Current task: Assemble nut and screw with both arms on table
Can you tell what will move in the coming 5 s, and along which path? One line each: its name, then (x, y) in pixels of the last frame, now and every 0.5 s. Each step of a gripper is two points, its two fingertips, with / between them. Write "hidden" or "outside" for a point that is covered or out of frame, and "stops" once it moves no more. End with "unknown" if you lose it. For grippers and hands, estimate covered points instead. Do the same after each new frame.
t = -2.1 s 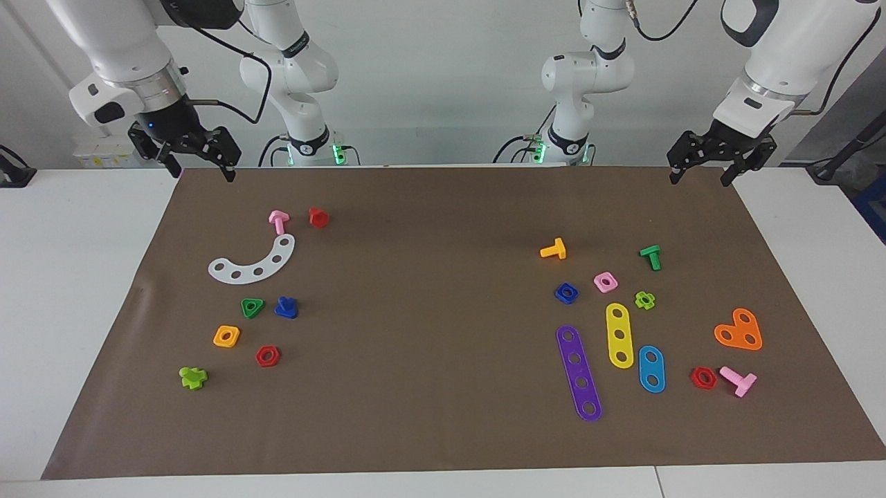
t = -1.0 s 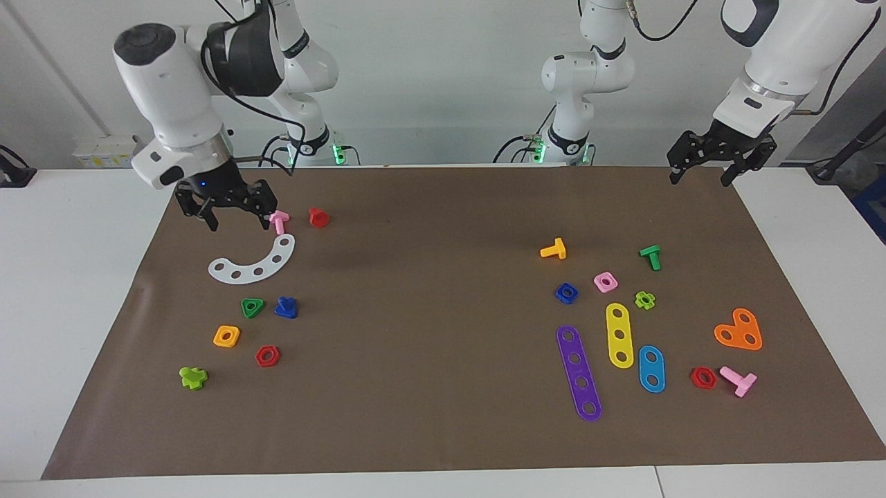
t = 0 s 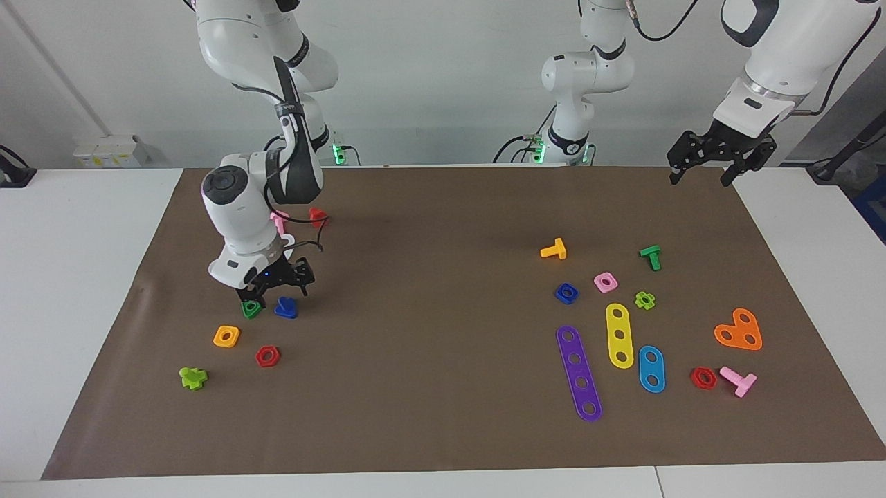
blue triangular-head screw: (287, 307) (286, 307) (286, 309) (288, 313) (288, 313) (288, 313) (288, 313) (289, 315) (315, 297) (404, 270) (455, 269)
robot's right gripper: (267, 310)/(302, 299) (277, 308)/(295, 302) (279, 307)/(291, 303) (284, 306)/(285, 305) (276, 307)/(292, 303) (270, 312)/(299, 305) (275, 314)/(298, 308) (283, 313)/(291, 311) (293, 302)/(301, 301) (408, 261)/(417, 261) (458, 270)/(465, 270)

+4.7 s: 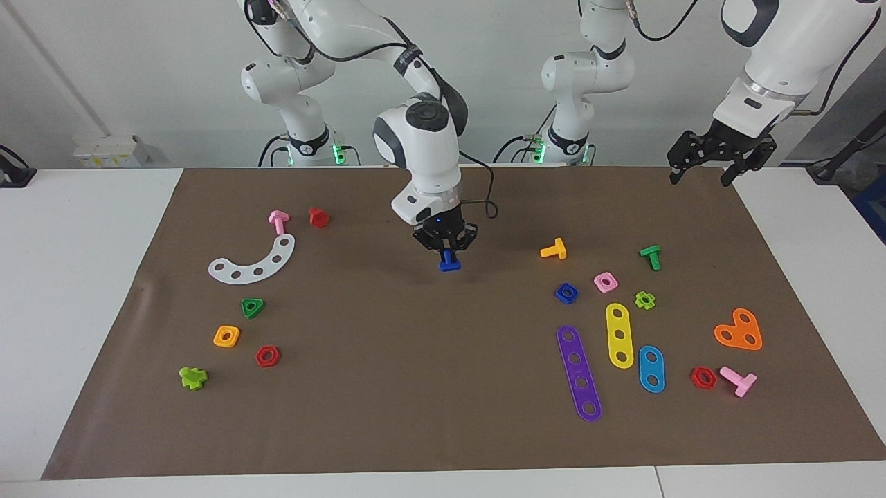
blue triangular-head screw: (448, 260) (460, 276) stops
robot's left gripper: (677, 179)/(725, 180) (677, 179)/(725, 180) (677, 179)/(725, 180) (668, 181)/(716, 183) (628, 212)/(672, 214) (587, 252)/(627, 255) (561, 276)/(597, 279) (552, 290)/(586, 294) (552, 293)/(582, 296) (555, 293)/(579, 296) (560, 294)/(581, 296)
robot's right gripper: (443, 260)/(451, 260) (458, 274)/(465, 275) (437, 272)/(472, 276) (324, 250)/(369, 256) (209, 215)/(256, 219) (174, 184)/(223, 190) (180, 169)/(231, 173) (190, 169)/(241, 172) stops

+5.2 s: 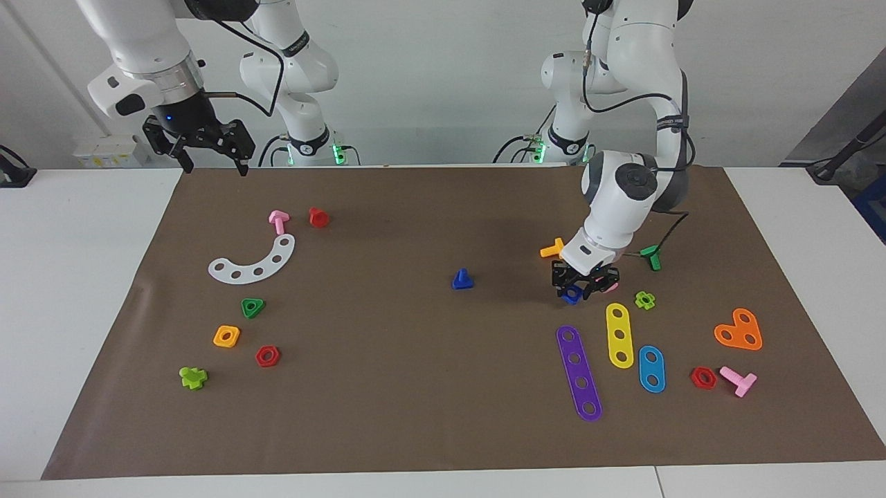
blue square nut: (572, 293) (533, 285) (496, 278) (472, 272) (465, 271) (464, 270) (463, 274) stops
robot's left gripper: (562, 293)/(585, 296) (531, 289)/(554, 290) (484, 279)/(507, 280) (458, 273)/(481, 275) (455, 272)/(477, 274) (455, 272)/(477, 274) (453, 271)/(475, 273) (447, 265)/(484, 269) (482, 254)/(522, 256) (540, 253)/(582, 255) (611, 222)/(656, 224)

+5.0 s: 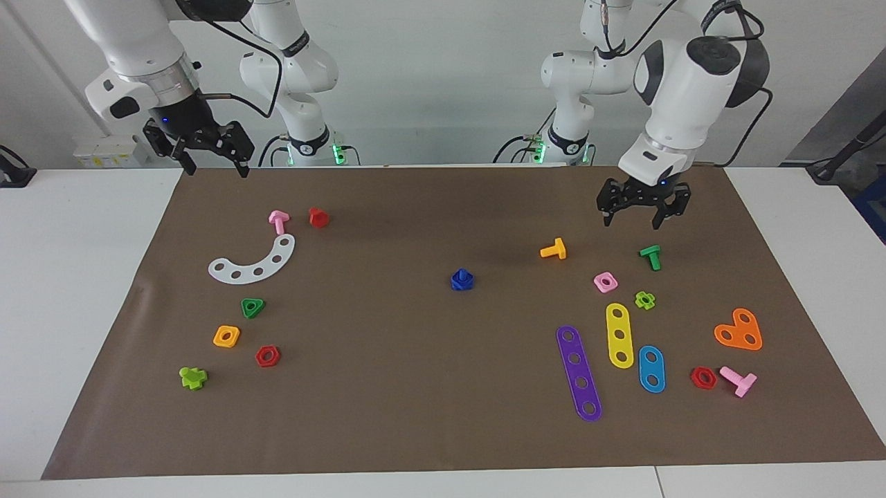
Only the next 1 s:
robot's left gripper: (606, 224)/(652, 227) (660, 192)/(708, 193) (669, 177)/(719, 178)

